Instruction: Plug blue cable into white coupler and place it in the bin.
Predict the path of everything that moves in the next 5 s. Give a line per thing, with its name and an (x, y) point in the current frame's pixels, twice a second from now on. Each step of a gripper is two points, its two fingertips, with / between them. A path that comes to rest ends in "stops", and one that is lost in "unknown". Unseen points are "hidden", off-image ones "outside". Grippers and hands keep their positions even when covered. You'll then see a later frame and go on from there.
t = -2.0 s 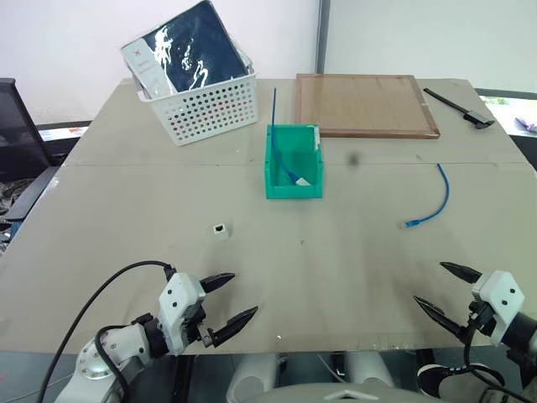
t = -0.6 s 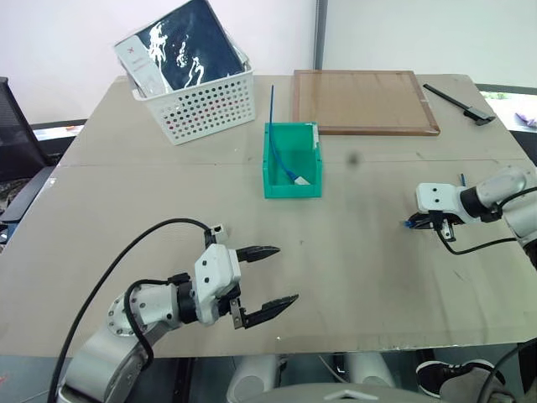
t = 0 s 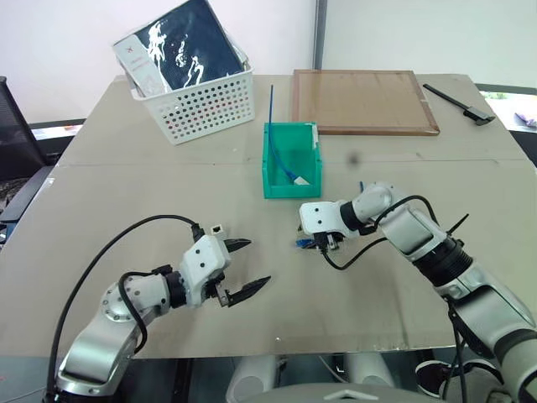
blue network cable: (347, 225) (350, 223) (350, 223) (353, 222) (384, 178) (386, 178) (392, 169) (387, 171) (386, 171) (384, 175) (388, 178)
left gripper: (252, 241)/(271, 276) (274, 234)/(288, 270) (294, 225)/(303, 253) (311, 236)/(314, 242) (332, 196)/(334, 205) (333, 197)/(335, 205) (331, 199)/(333, 207) (284, 192)/(298, 211) (216, 191)/(241, 217) (212, 212)/(230, 240) (221, 228)/(227, 235)
right gripper: (302, 239)/(302, 247) (348, 218)/(343, 264) (391, 248)/(368, 289) (399, 251)/(370, 282) (357, 206)/(335, 208) (346, 195)/(335, 195) (337, 196)/(333, 198) (335, 197)/(330, 199) (337, 198)/(332, 200) (337, 202)/(332, 204) (340, 205)/(335, 207)

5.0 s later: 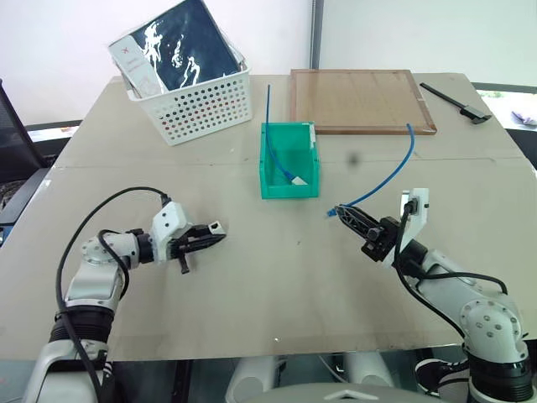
blue network cable: (388, 178) (378, 162) (324, 149) (295, 164) (285, 171) (302, 180) (285, 180) (286, 180) (287, 180) (277, 170) (253, 143)
white coupler: (217, 230) (282, 233) (300, 239) (302, 239) (302, 239) (304, 240) (304, 240) (304, 240) (304, 241) (302, 230) (294, 202)
left gripper: (221, 228)/(227, 235) (285, 230)/(289, 241) (302, 237)/(306, 247) (305, 237)/(309, 247) (305, 237)/(309, 247) (305, 237)/(310, 247) (305, 237)/(310, 247) (306, 237)/(311, 247) (306, 237)/(311, 248) (304, 228)/(309, 237) (299, 202)/(303, 210)
right gripper: (340, 205)/(335, 207) (338, 210)/(334, 215) (315, 207)/(313, 215) (304, 221)/(304, 228) (299, 222)/(299, 230) (305, 227)/(305, 233) (303, 225)/(303, 232) (304, 225)/(304, 232) (305, 226)/(305, 232) (315, 222)/(312, 233) (343, 213)/(329, 236)

